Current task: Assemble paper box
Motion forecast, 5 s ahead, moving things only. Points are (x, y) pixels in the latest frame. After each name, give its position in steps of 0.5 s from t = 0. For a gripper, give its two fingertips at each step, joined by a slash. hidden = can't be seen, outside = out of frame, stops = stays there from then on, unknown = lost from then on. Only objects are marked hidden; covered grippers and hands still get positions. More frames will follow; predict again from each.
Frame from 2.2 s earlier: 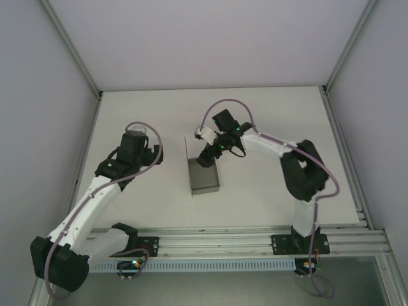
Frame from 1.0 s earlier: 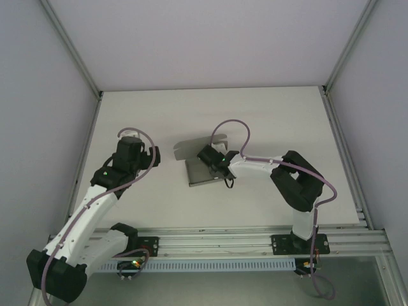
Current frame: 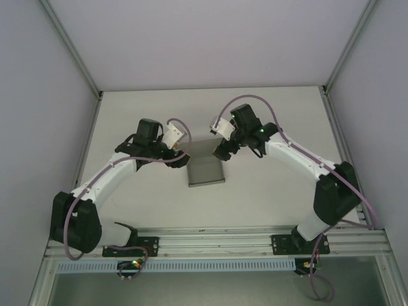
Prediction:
gray paper box: (205, 164) (204, 163) (204, 147) (202, 142) (204, 145) (205, 156) (201, 162) (200, 163) (201, 162) (198, 160) (195, 158)
robot's left gripper: (178, 144)/(189, 155) (182, 150)/(182, 150) (183, 131)/(183, 131) (186, 128)/(186, 128) (187, 138)/(187, 138) (181, 151)/(196, 150) (161, 146)/(182, 141) (175, 164)/(190, 158) (181, 164)/(193, 159) (182, 160)/(189, 157) (178, 160)/(182, 157)
robot's right gripper: (214, 149)/(224, 130) (221, 147)/(222, 144) (220, 130)/(221, 130) (215, 130)/(215, 130) (216, 137)/(216, 137) (219, 148)/(219, 148) (216, 152)/(217, 152) (214, 164)/(217, 164) (217, 172)/(230, 167) (218, 157)/(238, 153) (203, 154)/(220, 154)

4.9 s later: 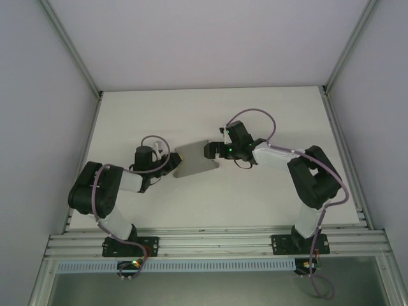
gray paper box: (195, 159) (195, 157) (205, 151) (223, 147) (233, 153) (233, 153) (226, 157) (213, 161) (208, 163) stops
robot's left gripper: (178, 160)/(182, 157) (179, 159)/(182, 156) (176, 157)/(185, 150) (204, 143)/(217, 162) (218, 148)/(225, 172) (220, 150)/(224, 161) (215, 154)/(217, 164) (195, 159)/(198, 167) (199, 162)/(200, 170) stops
robot's right gripper: (205, 151)/(223, 151) (196, 154)/(205, 157) (205, 149)/(210, 151) (236, 142)/(241, 149) (237, 146)/(241, 155) (237, 145)/(241, 155) (243, 131)/(255, 149) (254, 133)/(275, 132) (230, 148)/(245, 138) (227, 149)/(231, 146) (228, 151)/(228, 151)

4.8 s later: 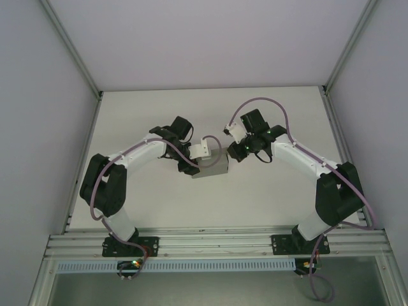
robot's left gripper: (199, 162)/(200, 170) (198, 163)/(200, 171) (198, 163)/(199, 170) (198, 162)/(199, 170) (199, 156)/(203, 173) (186, 138)/(200, 158) (177, 154)/(188, 162) (175, 157)/(183, 161) (179, 161)/(184, 164) (180, 158)/(184, 161) (183, 158)/(183, 158)
robot's right gripper: (228, 150)/(229, 150) (226, 153)/(226, 153) (224, 152)/(224, 152) (225, 157)/(225, 157) (223, 159)/(223, 159) (225, 160)/(225, 160) (221, 162)/(221, 162) stops

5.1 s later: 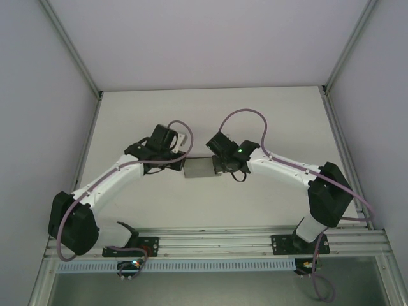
robot's left gripper: (183, 159)/(183, 159) (184, 162)/(184, 162) (185, 162)/(185, 162) (185, 164)/(185, 164) (185, 165)/(185, 165) (185, 163)/(185, 162) (185, 164)/(185, 164) (187, 169)/(187, 169) (186, 176)/(186, 176) (175, 169)/(184, 169) (180, 164)/(189, 164)
robot's right gripper: (221, 162)/(221, 162) (223, 161)/(223, 161) (223, 161)/(223, 161) (224, 161)/(224, 161) (221, 163)/(226, 160) (222, 162)/(230, 158) (221, 162)/(231, 156) (221, 162)/(231, 157) (221, 157)/(230, 151) (224, 157)/(232, 152) (221, 153)/(224, 151)

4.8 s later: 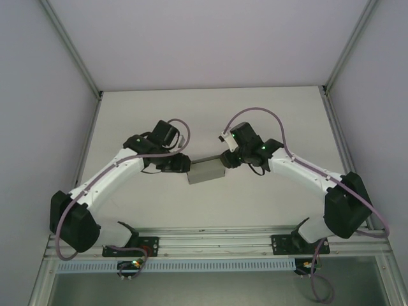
gray paper box: (206, 170) (208, 168) (209, 169) (212, 172) (212, 181) (208, 175) (207, 173) (207, 172) (208, 169) stops
robot's left gripper: (178, 167)/(188, 167) (184, 161)/(190, 161) (188, 160)/(190, 160) (191, 167)/(195, 168) (192, 169)/(196, 171) (188, 167)/(203, 170) (181, 174)/(199, 176) (186, 183)/(198, 183) (189, 170)/(199, 168) stops
robot's right gripper: (222, 157)/(229, 152) (222, 151)/(222, 151) (223, 153)/(223, 153) (226, 157)/(226, 157) (228, 165)/(228, 165) (226, 158)/(226, 158) stops

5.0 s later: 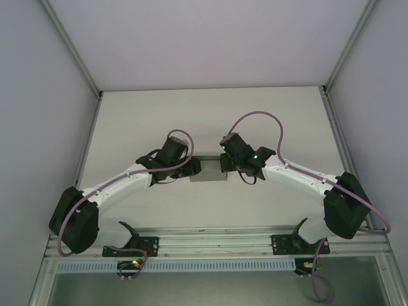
gray paper box: (208, 168) (209, 170) (205, 172) (203, 173) (202, 173) (201, 175) stops
robot's left gripper: (191, 168)/(200, 166) (191, 167)/(200, 165) (177, 170)/(193, 170) (175, 162)/(186, 164) (175, 162)/(185, 164) (175, 165)/(188, 169) (175, 165)/(184, 168) (175, 166)/(181, 168) (180, 168)/(180, 168) (179, 170)/(179, 170) (180, 171)/(180, 171)
robot's right gripper: (224, 159)/(224, 159) (225, 164)/(225, 164) (222, 164)/(222, 164) (220, 165)/(220, 165) (219, 166)/(219, 166) (219, 166)/(219, 166) (217, 166)/(217, 166) (218, 165)/(218, 165) (216, 168)/(218, 167) (214, 168)/(218, 167) (214, 167)/(215, 167)

